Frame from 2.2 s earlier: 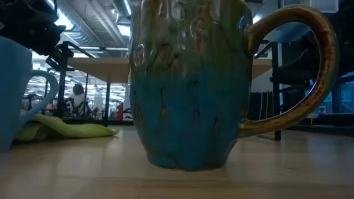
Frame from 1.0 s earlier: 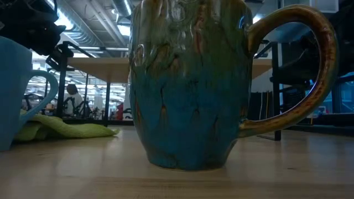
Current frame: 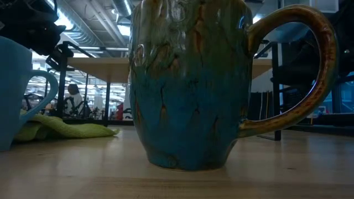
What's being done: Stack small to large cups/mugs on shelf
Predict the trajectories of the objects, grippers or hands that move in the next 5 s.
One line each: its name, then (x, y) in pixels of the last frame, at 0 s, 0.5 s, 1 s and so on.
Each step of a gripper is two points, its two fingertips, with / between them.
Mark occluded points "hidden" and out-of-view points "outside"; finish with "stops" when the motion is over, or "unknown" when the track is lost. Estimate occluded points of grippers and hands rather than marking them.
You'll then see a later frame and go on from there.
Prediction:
robot's left gripper: (62, 28)/(55, 21) (62, 28)/(55, 21) (62, 28)/(55, 21) (82, 3)/outside outside outside outside outside (144, 14)/(142, 7) outside outside

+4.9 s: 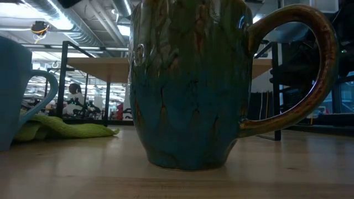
robot's left gripper: outside outside outside outside (138, 1)/outside (59, 13)/(53, 6) outside outside outside outside (4, 50)/outside
robot's right gripper: (272, 69)/(272, 77) (272, 68)/(272, 76) (267, 42)/(267, 53) stops

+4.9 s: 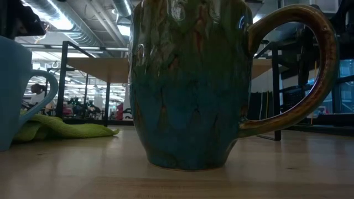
light blue mug: (8, 92) (8, 92) (8, 92) (7, 92) (3, 88) (20, 58) (70, 10) (131, 19) (146, 34) (145, 36) (147, 39)
robot's left gripper: (3, 50)/outside outside outside outside outside (7, 55)/(5, 53) outside (141, 26)/(141, 25) (135, 31)/(136, 30) (134, 34)/(134, 34) (143, 43)/(143, 43)

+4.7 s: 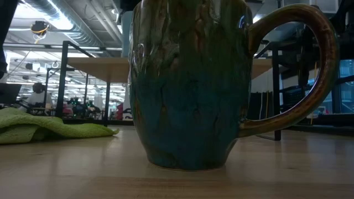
light blue mug: (145, 36) (148, 40) (150, 43) (150, 42) (149, 41) hidden (151, 43) stops
robot's left gripper: (141, 37)/(141, 37) (143, 44)/(143, 44) (144, 44)/(145, 43) (141, 39)/(142, 38) (144, 38)/(144, 37) (147, 43)/(148, 42) (147, 44)/(147, 43) (141, 55)/(142, 53) (143, 44)/(145, 41) (140, 31)/(141, 28) outside

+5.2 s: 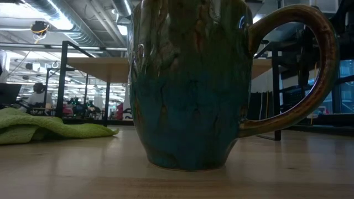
robot's right gripper: (267, 45)/(268, 54) outside outside outside (326, 1)/(328, 9) outside outside outside outside outside (256, 5)/(257, 6)

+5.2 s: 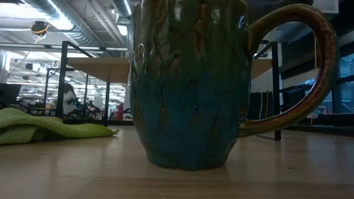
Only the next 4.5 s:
dark gray mug: (263, 2) hidden (130, 3) (112, 6) (105, 7) (104, 2) hidden hidden hidden hidden
robot's right gripper: (254, 8)/(255, 9) (186, 1)/(186, 3) (145, 10)/(146, 12) (117, 15)/(118, 16) (125, 20)/(127, 21) (129, 3)/(130, 5) outside outside outside outside

